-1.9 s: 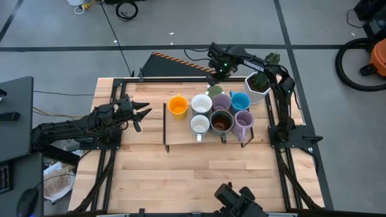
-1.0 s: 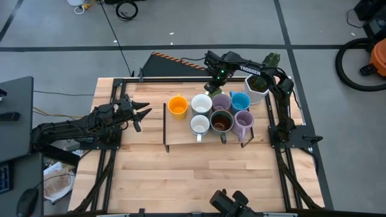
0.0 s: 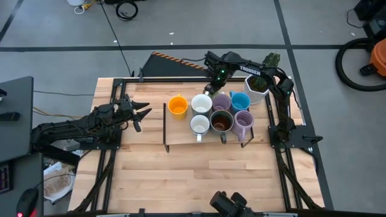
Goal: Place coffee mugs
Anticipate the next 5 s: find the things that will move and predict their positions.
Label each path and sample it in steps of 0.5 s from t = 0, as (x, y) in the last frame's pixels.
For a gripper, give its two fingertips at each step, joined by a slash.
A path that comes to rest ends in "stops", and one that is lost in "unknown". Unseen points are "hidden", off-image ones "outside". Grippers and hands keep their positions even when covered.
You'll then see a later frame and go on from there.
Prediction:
green mug with white handle: (213, 93) (212, 93) (208, 90) (201, 87) (195, 77) (192, 69) (197, 79) (203, 105) (207, 131) (212, 152) (217, 168)
robot's left gripper: (150, 104)/(152, 108) (150, 104)/(152, 108) (150, 104)/(152, 108) (150, 104)/(152, 108) (150, 104)/(152, 108) (150, 104)/(152, 108) (150, 104)/(152, 108) (150, 104)/(152, 108) (149, 101)/(151, 106) (151, 112)/(150, 117) (160, 131)/(157, 137)
robot's right gripper: (214, 91)/(214, 91) (213, 91)/(213, 91) (211, 85)/(211, 85) (204, 82)/(205, 82) (200, 70)/(200, 70) (198, 61)/(198, 61) (202, 64)/(203, 64) (209, 95)/(208, 95) (210, 117)/(209, 117) (211, 142)/(211, 142) (215, 162)/(215, 162)

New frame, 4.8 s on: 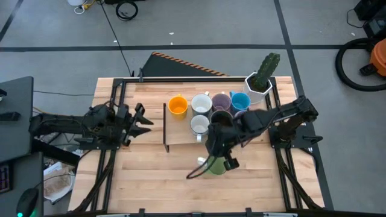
green mug with white handle: (215, 165) (219, 174) (223, 183) (217, 189) (206, 190) (198, 187) (197, 185) (196, 183) (196, 181) (190, 169) (182, 149)
robot's left gripper: (154, 123)/(151, 129) (166, 149)/(163, 155) (177, 169)/(173, 179) (190, 179)/(187, 189) (188, 176)/(185, 185) (178, 173)/(177, 183) (188, 176)/(187, 185) (189, 181)/(188, 185) (188, 181)/(188, 183) (182, 175)/(182, 177) (169, 148)/(171, 150)
robot's right gripper: (213, 155)/(212, 155) (217, 173)/(217, 172) (224, 174)/(224, 174) (221, 178)/(221, 177) (207, 180)/(207, 179) (197, 177)/(197, 177) (196, 176)/(196, 176) (195, 177)/(195, 176) (196, 177)/(195, 172) (207, 163)/(208, 156) (219, 163)/(220, 155)

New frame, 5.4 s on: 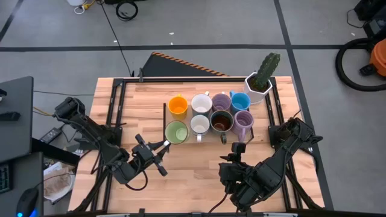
green mug with white handle: (177, 133) (179, 137) (180, 140) (179, 143) (181, 139) (180, 136) (173, 133) (174, 128) stops
robot's left gripper: (169, 140)/(171, 142) (171, 145)/(173, 147) (173, 147)/(175, 149) (172, 149)/(174, 151) (173, 146)/(175, 148) (173, 143)/(175, 145) (167, 141)/(169, 143) (168, 136)/(170, 138) (169, 131)/(171, 132) (169, 132)/(171, 134) (172, 136)/(174, 138)
robot's right gripper: (220, 163)/(221, 157) (226, 152)/(228, 147) (233, 142)/(233, 137) (239, 132)/(240, 127) (239, 133)/(239, 128) stops

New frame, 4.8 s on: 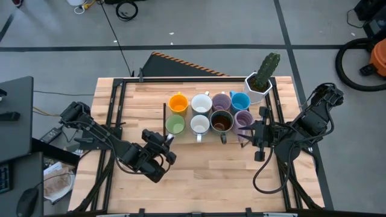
robot's left gripper: (172, 136)/(174, 137) (172, 136)/(174, 138) (173, 137)/(175, 139) (173, 138)/(175, 140) (171, 137)/(176, 141) (171, 139)/(175, 144) (177, 140)/(181, 145) (185, 146)/(187, 152) (182, 135)/(182, 142) (165, 126)/(165, 130) (150, 125)/(150, 129)
robot's right gripper: (238, 135)/(239, 130) (238, 136)/(239, 131) (238, 137)/(238, 132) (237, 139)/(238, 135) (237, 144)/(237, 139) (235, 140)/(235, 136) (235, 142)/(235, 138) (235, 142)/(235, 137) (240, 136)/(240, 132) (252, 119)/(252, 118) (256, 114)/(256, 114)

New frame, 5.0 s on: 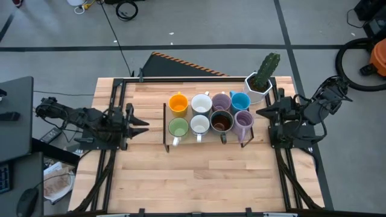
robot's left gripper: (150, 125)/(150, 129) (145, 123)/(144, 128) (141, 121)/(141, 125) (143, 122)/(143, 126) (146, 125)/(145, 128) (146, 115)/(147, 118) (143, 110)/(145, 113) stops
robot's right gripper: (256, 114)/(256, 114) (261, 114)/(261, 114) (267, 125)/(267, 125) (265, 138)/(265, 138) (262, 149)/(262, 149) (256, 145)/(256, 144) stops

